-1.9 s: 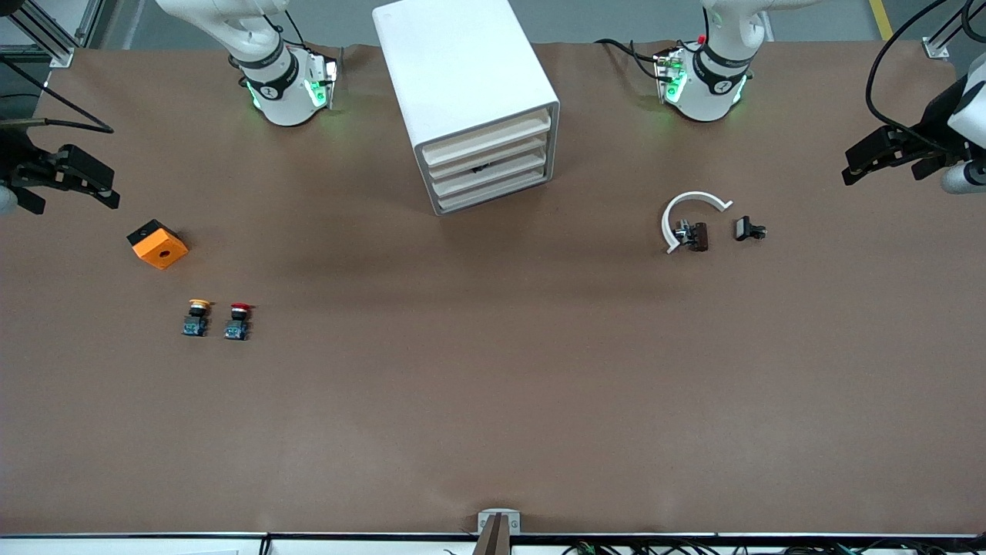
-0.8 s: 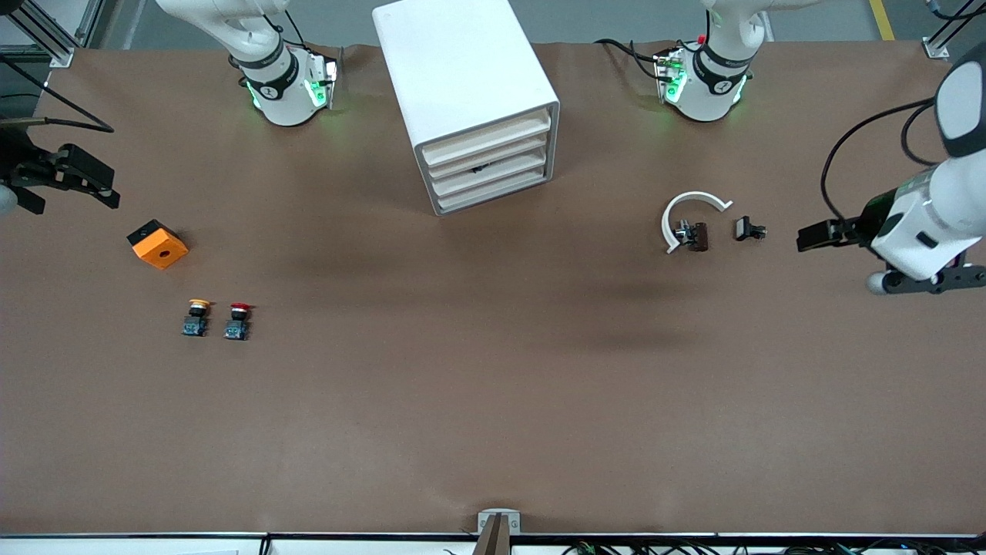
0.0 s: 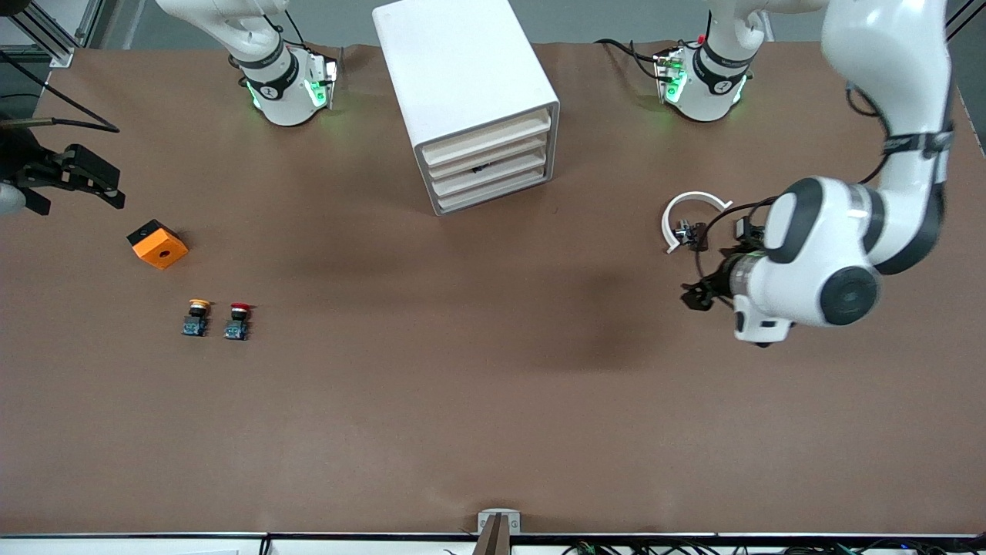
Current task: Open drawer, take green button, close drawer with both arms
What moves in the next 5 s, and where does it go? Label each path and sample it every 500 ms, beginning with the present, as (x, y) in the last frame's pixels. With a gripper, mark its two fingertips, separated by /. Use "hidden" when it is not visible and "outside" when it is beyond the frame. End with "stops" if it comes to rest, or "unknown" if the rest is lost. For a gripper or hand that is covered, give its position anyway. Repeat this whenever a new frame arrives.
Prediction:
white drawer: (473, 133) (473, 133) (473, 133) (473, 133) (473, 133) (473, 133) (473, 133) (473, 133) (474, 134) (475, 137) (484, 156)
green push button: (482, 165) (482, 165) (482, 165) (482, 165) (482, 165) (482, 165) (482, 165) (482, 165) (484, 166) (486, 168) (496, 187)
robot's left gripper: (687, 286)/(721, 253) (619, 279)/(631, 238) (564, 254)/(568, 216) (532, 222)/(532, 190) (511, 187)/(509, 166) (508, 172)/(506, 157) (502, 160)/(501, 152) (502, 159)/(501, 153) (503, 159)/(502, 153) (501, 155)/(501, 153) (514, 187)/(514, 185)
robot's right gripper: (51, 208)/(120, 202) (55, 209)/(124, 202) (55, 209)/(124, 202) (55, 209)/(124, 202) (56, 209)/(124, 202) (57, 209)/(126, 202) (58, 209)/(127, 202) (59, 209)/(128, 202) (62, 209)/(131, 201) (63, 209)/(131, 201) (89, 213)/(157, 202)

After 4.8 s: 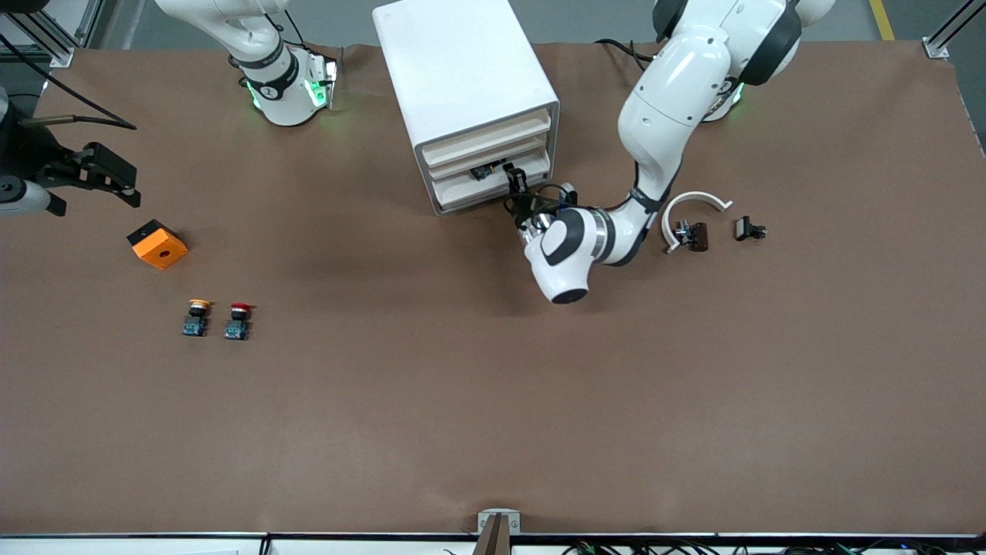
white drawer: (476, 139) (493, 175) (506, 205) (508, 213) stops
green push button: (487, 170) (506, 206) (520, 237) (521, 245) stops
robot's left gripper: (505, 165)/(505, 163) (529, 211)/(529, 209) (544, 245)/(543, 235) (556, 275)/(554, 244) (603, 319)/(598, 283) (659, 347)/(653, 304) (704, 354)/(702, 305) (720, 345)/(735, 297) (701, 331)/(729, 291) (693, 330)/(727, 298) (671, 328)/(707, 298)
robot's right gripper: (68, 209)/(136, 201) (123, 224)/(189, 211) (182, 226)/(245, 224) (271, 221)/(327, 233) (398, 203)/(443, 228) (448, 227)/(487, 251) (476, 237)/(512, 261) (491, 236)/(525, 259) (494, 238)/(527, 262) (502, 242)/(530, 261) (511, 248)/(526, 258)

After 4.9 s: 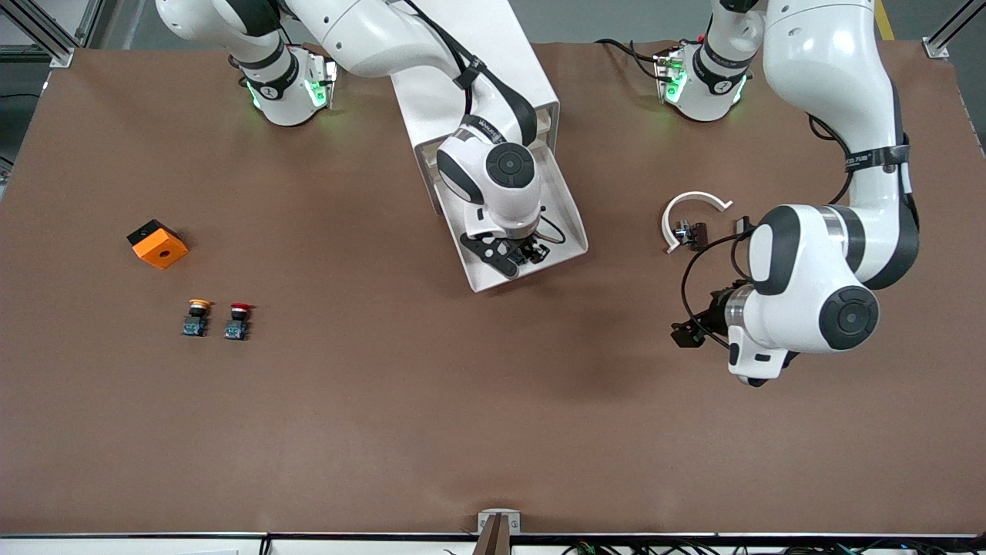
white drawer: (508, 213) (508, 213) (508, 213) (508, 213) (504, 204) (499, 195) (490, 175) (475, 138) stops
green push button: (521, 245) (516, 244) (415, 264) (270, 294) (265, 305) (272, 314) (278, 321) stops
robot's left gripper: (676, 327)/(711, 297) (652, 323)/(686, 296) (629, 319)/(664, 294) (600, 312)/(636, 291) (564, 287)/(601, 271) (537, 269)/(574, 257) (509, 240)/(547, 229) (488, 200)/(525, 192) (483, 194)/(520, 185) (530, 270)/(567, 253) (639, 318)/(675, 292)
robot's right gripper: (511, 248)/(526, 258) (513, 247)/(528, 257) (426, 246)/(446, 255) (261, 307)/(283, 307) (245, 331)/(265, 330) (265, 331)/(284, 330) (269, 329)/(287, 329) (271, 329)/(288, 329) (270, 329)/(287, 329) (257, 332)/(293, 333) (228, 328)/(272, 328)

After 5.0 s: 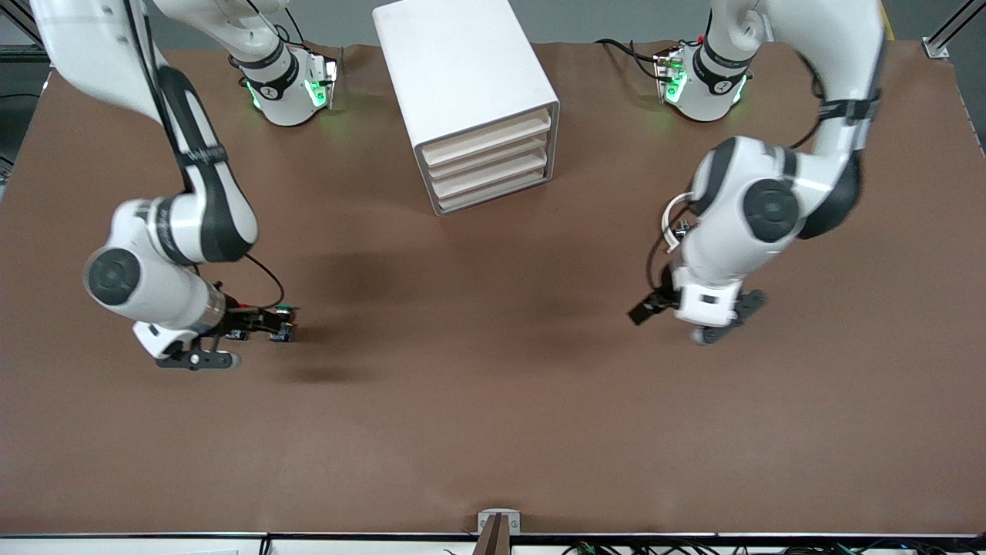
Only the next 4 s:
robot's left gripper: (634, 317)/(670, 291) (744, 330)/(782, 302) (824, 313)/(864, 285) (865, 259)/(913, 240) (883, 202)/(943, 190) (878, 186)/(939, 178) (841, 185)/(905, 180) (819, 182)/(884, 182) (820, 177)/(885, 177)
robot's right gripper: (230, 329)/(274, 329) (159, 259)/(212, 260) (88, 221)/(148, 217) (40, 208)/(102, 204) (68, 212)/(130, 205) (60, 213)/(125, 205) (55, 213)/(120, 206) (50, 214)/(116, 208) (48, 207)/(114, 201)

